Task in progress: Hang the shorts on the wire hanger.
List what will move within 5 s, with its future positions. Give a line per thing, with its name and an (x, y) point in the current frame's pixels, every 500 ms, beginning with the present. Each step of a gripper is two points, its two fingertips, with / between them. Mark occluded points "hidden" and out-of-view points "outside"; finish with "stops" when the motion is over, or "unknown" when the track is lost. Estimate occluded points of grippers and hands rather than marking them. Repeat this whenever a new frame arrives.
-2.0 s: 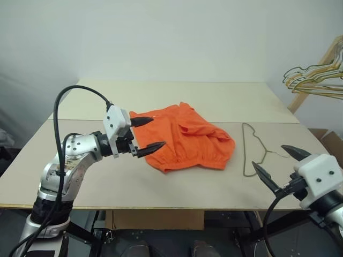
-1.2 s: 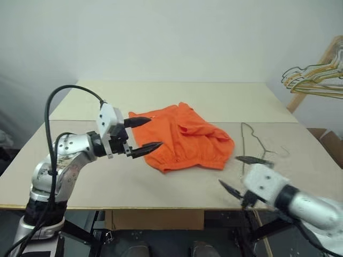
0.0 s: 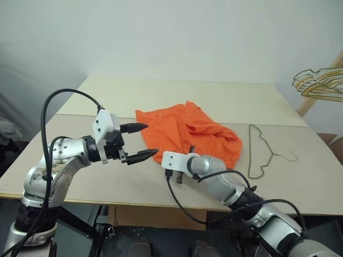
orange shorts: (189, 138) (197, 145) (199, 148) (199, 151) (199, 157) (198, 161) (199, 160) (198, 157) (199, 92) (198, 67) (185, 121)
left gripper: (148, 126)/(159, 150) (143, 138)/(146, 162) (151, 140)/(153, 158) (152, 142)/(152, 158) (151, 144)/(150, 160) (150, 146)/(148, 161) (148, 150)/(147, 158) (138, 158)/(137, 161) (151, 58)/(150, 61) (150, 42)/(149, 45) (145, 141)/(145, 146)
right gripper: (173, 172)/(179, 156) (208, 175)/(208, 171) (215, 174)/(216, 168) (214, 181)/(215, 171) (210, 193)/(211, 179) (203, 203)/(205, 185) (202, 197)/(202, 192) (222, 187)/(222, 184) (235, 75)/(236, 71) (238, 47)/(239, 44) (227, 132)/(227, 128)

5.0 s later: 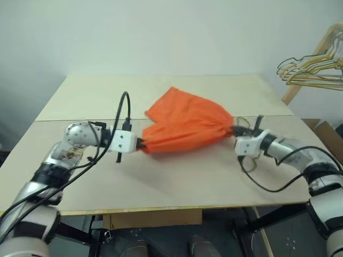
orange shorts: (185, 121) (178, 151) (180, 161) stops
green wire hanger: (259, 150) (259, 150) (259, 150) (259, 150) (260, 150) (256, 139) (228, 98) (208, 100) (207, 103) (205, 107) (206, 111)
left gripper: (145, 141)/(145, 146) (139, 185)/(135, 192) (139, 176)/(121, 206) (171, 124)/(172, 152) (183, 123)/(185, 150) (183, 118)/(185, 146) (181, 101)/(184, 126) (175, 117)/(174, 134) (172, 128)/(172, 131) (170, 127)/(169, 130) (169, 127)/(168, 130)
right gripper: (227, 132)/(227, 128) (228, 166)/(227, 159) (243, 187)/(243, 164) (256, 164)/(272, 160) (248, 168)/(261, 162) (256, 159)/(258, 156) (261, 119)/(262, 115) (246, 110)/(248, 106) (245, 113)/(248, 107) (241, 133)/(247, 115) (233, 147)/(240, 124)

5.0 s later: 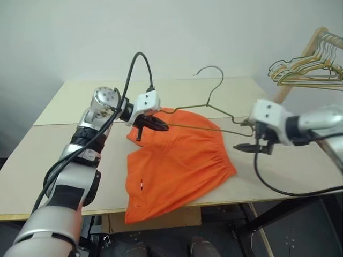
orange shorts: (180, 161) (180, 161) (180, 161) (180, 161) (179, 161) (177, 162) (173, 162) (172, 162) (170, 161) (165, 161) (163, 161)
green wire hanger: (206, 111) (203, 116) (227, 134) (257, 156) (271, 170) (261, 173) (252, 162) (241, 157) (229, 151) (213, 142) (197, 129)
left gripper: (169, 127)/(168, 130) (167, 128)/(166, 132) (171, 127)/(169, 138) (176, 124)/(173, 145) (177, 124)/(174, 150) (174, 126)/(172, 153) (175, 126)/(172, 154) (173, 126)/(171, 153) (172, 126)/(170, 153) (168, 119)/(163, 144) (162, 110)/(155, 134)
right gripper: (233, 147)/(240, 124) (230, 142)/(232, 139) (244, 167)/(245, 164) (262, 196)/(262, 192) (270, 214)/(270, 211) (266, 221)/(266, 218) (254, 201)/(254, 199) (241, 193)/(241, 190) (227, 184)/(227, 182) (222, 173)/(222, 171) (218, 158)/(219, 155)

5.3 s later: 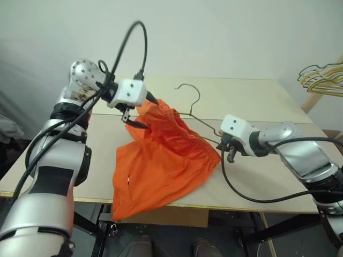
orange shorts: (161, 161) (161, 162) (159, 163) (157, 163) (159, 163) (172, 168) (183, 171) (184, 173) stops
green wire hanger: (187, 121) (185, 122) (186, 119) (187, 114) (188, 111) (187, 128) (184, 142) (181, 144) (180, 146) (185, 142) (189, 138)
left gripper: (159, 104)/(150, 128) (158, 116)/(154, 127) (160, 120)/(159, 123) (160, 120)/(159, 122) (160, 119)/(159, 122) (152, 127)/(151, 130) (150, 135)/(149, 138) (152, 138)/(151, 141) (151, 139)/(150, 142) (152, 133)/(152, 140) (153, 127)/(153, 138)
right gripper: (216, 148)/(217, 145) (217, 146)/(218, 143) (231, 151)/(237, 135) (216, 162)/(232, 144) (201, 165)/(212, 157) (223, 160)/(224, 157) (228, 155)/(229, 152) (225, 145)/(232, 133) (204, 143)/(215, 123) (196, 141)/(202, 130) (188, 139)/(189, 136)

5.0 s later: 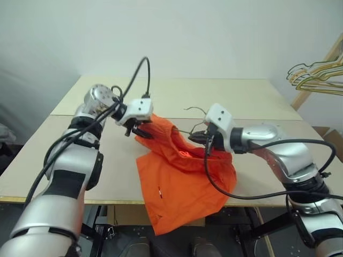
orange shorts: (184, 174) (185, 173) (185, 173) (187, 172) (191, 170) (196, 167) (201, 168) (202, 170) (200, 169) (199, 170) (197, 169)
green wire hanger: (189, 138) (193, 138) (195, 139) (201, 144) (206, 140) (211, 135) (212, 133) (209, 132) (207, 131) (205, 134) (204, 133)
left gripper: (153, 127)/(153, 138) (150, 124)/(144, 141) (147, 127)/(144, 133) (145, 121)/(144, 124) (144, 123)/(143, 127) (143, 129)/(141, 132) (156, 118)/(152, 134) (170, 119)/(165, 139) (174, 132)/(173, 139) (173, 134)/(172, 136) (172, 133)/(171, 136)
right gripper: (188, 139)/(189, 136) (194, 140)/(196, 137) (197, 140)/(199, 137) (205, 145)/(206, 142) (210, 141)/(211, 138) (215, 134)/(216, 131) (215, 133)/(216, 130) (211, 132)/(213, 129) (209, 131)/(210, 128) (231, 133)/(241, 114) (236, 151)/(247, 132)

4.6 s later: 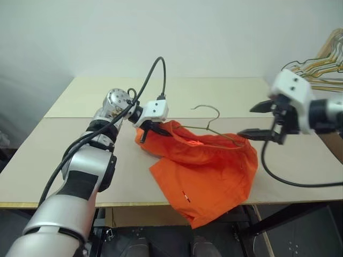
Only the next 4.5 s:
orange shorts: (199, 170) (197, 169) (197, 167) (211, 164) (267, 158) (317, 170) (326, 182) (324, 182) (327, 188) (331, 199)
green wire hanger: (205, 135) (204, 133) (207, 128) (240, 127) hidden hidden hidden hidden hidden hidden
left gripper: (173, 133)/(171, 136) (172, 133)/(171, 136) (173, 132)/(172, 135) (176, 91)/(182, 104) (191, 74)/(201, 96) (201, 85)/(209, 107) (200, 87)/(208, 110) (197, 86)/(205, 110) (180, 98)/(187, 121) (163, 112)/(170, 135)
right gripper: (237, 134)/(249, 111) (236, 155)/(247, 137) (235, 155)/(239, 148) (254, 164)/(255, 161) (310, 168)/(312, 165) outside outside outside (245, 101)/(272, 89) (231, 118)/(252, 102)

